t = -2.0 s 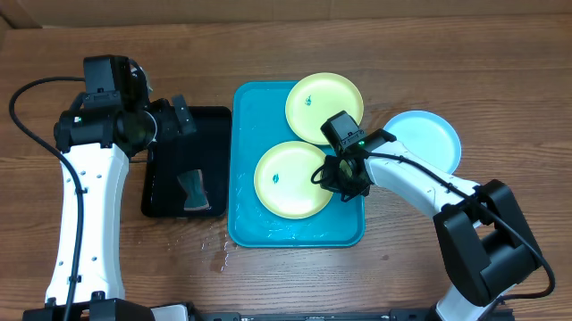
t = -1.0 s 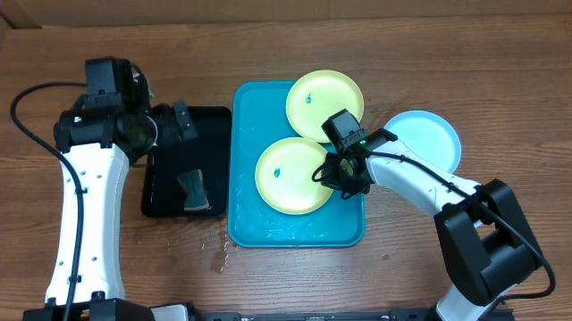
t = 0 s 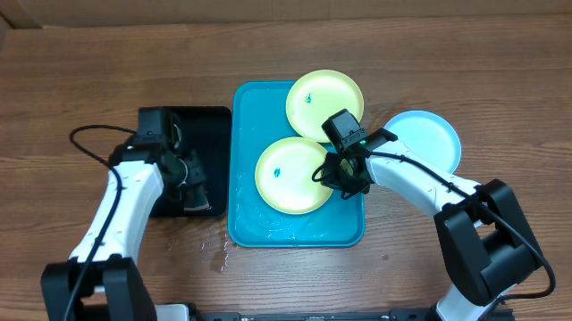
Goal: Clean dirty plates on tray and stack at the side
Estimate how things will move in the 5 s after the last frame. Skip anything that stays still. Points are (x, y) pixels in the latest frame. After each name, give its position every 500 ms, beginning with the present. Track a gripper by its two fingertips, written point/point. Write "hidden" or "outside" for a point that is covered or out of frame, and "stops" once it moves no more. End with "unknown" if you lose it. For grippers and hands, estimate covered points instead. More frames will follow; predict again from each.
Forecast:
dark green sponge: (193, 190) (195, 191) (194, 186) (183, 159) (187, 158) (189, 155) (191, 141) (186, 127) (234, 132) (262, 156) (268, 164)
robot's left gripper: (183, 182)/(198, 176) (190, 192)/(200, 188) (195, 193)/(195, 192) (179, 149)/(179, 149) (188, 155)/(188, 155) (189, 151)/(189, 151) (192, 137)/(192, 137) (185, 122)/(185, 122) (248, 130)/(248, 130) (269, 156)/(269, 156) (267, 162)/(267, 162)

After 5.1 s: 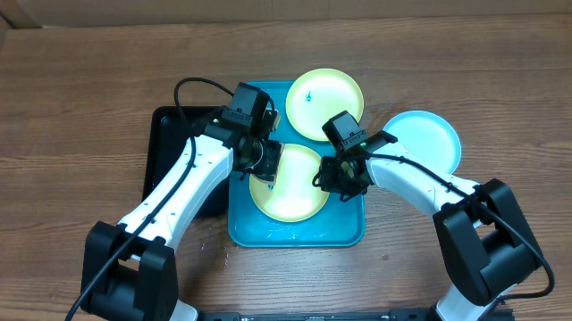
dark green sponge: (268, 164) (270, 177) (271, 175) (273, 177) (273, 179) (282, 167) (280, 165) (287, 170) (290, 157) (279, 161) (278, 172)
robot's left gripper: (267, 163)/(267, 163) (270, 175)/(270, 175) (271, 173)/(271, 173) (272, 177)/(272, 177) (276, 181)/(276, 181) (287, 164)/(287, 165) (273, 164)/(274, 164) (280, 176)/(280, 176) (293, 150)/(293, 150) (273, 166)/(273, 166) (283, 173)/(283, 173)

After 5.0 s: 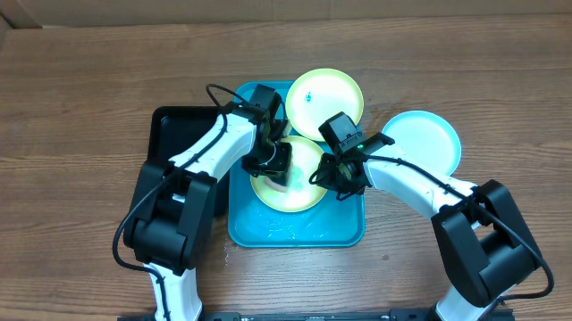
dark green sponge: (278, 172) (288, 153) (269, 166) (282, 159) (275, 152) (273, 169) (300, 177) (287, 173) (273, 168) (268, 178) (291, 181)
robot's left gripper: (283, 173)/(283, 173) (288, 153)/(288, 153) (271, 165)/(271, 165) (293, 172)/(293, 172) (277, 151)/(278, 151) (277, 171)/(278, 171) (300, 177)/(300, 177) (282, 161)/(282, 161) (275, 165)/(276, 166) (269, 178)/(269, 178) (293, 181)/(294, 181)

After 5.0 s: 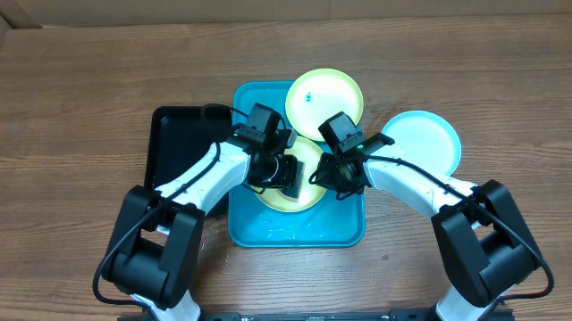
dark green sponge: (291, 181) (294, 180) (296, 178) (297, 168) (215, 152) (184, 170) (186, 182) (189, 189) stops
robot's left gripper: (293, 181)/(294, 181) (278, 158)/(279, 158) (283, 170)/(283, 170) (295, 166)/(295, 166) (204, 151)/(204, 151) (184, 169)/(185, 169) (186, 178)/(187, 178) (184, 188)/(193, 187) (171, 173)/(203, 166) (148, 156)/(198, 143) (141, 159)/(191, 146)

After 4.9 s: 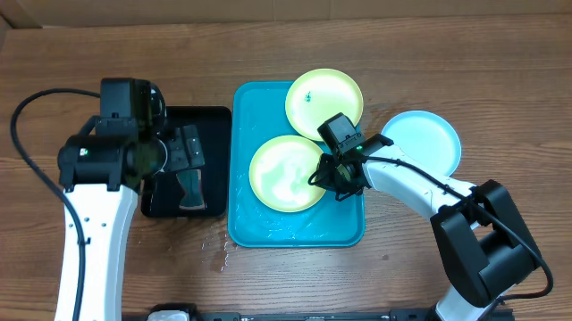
yellow plate: (288, 173) (288, 173) (288, 173) (267, 167) (246, 160) (224, 153) (201, 143) (194, 122) (181, 100) (170, 77) (167, 72)
robot's left gripper: (147, 159)/(195, 147) (131, 162)/(183, 148) stops
robot's right gripper: (328, 183)/(328, 183) (328, 183)/(328, 183) (328, 183)/(328, 183) (330, 188)/(330, 188) (319, 169)/(319, 169) (265, 161)/(265, 161) (246, 144)/(246, 144) (243, 125)/(243, 125) (230, 95)/(230, 95) (219, 75)/(219, 75) (219, 74)/(219, 74)

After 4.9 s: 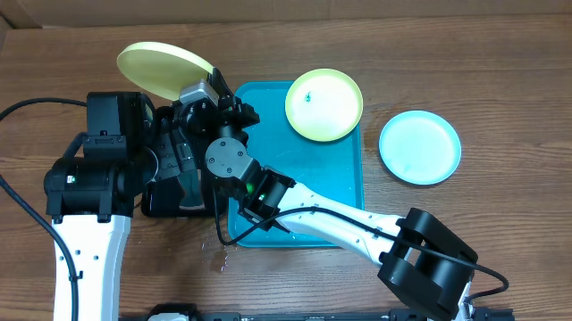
yellow plate: (166, 72) (169, 71) (170, 71) (173, 73) (189, 95) (221, 106) (299, 92) (392, 94) (430, 121) (425, 140) (418, 147)
robot's right gripper: (219, 74)/(219, 74) (221, 73)/(221, 73) (221, 74)/(222, 73) (222, 74)/(222, 73) (236, 92)/(236, 92) (257, 118)/(258, 118) (349, 94)/(350, 94) (436, 117)/(437, 117) (484, 147)/(484, 147) (452, 172)/(452, 172) (446, 175)/(447, 177)

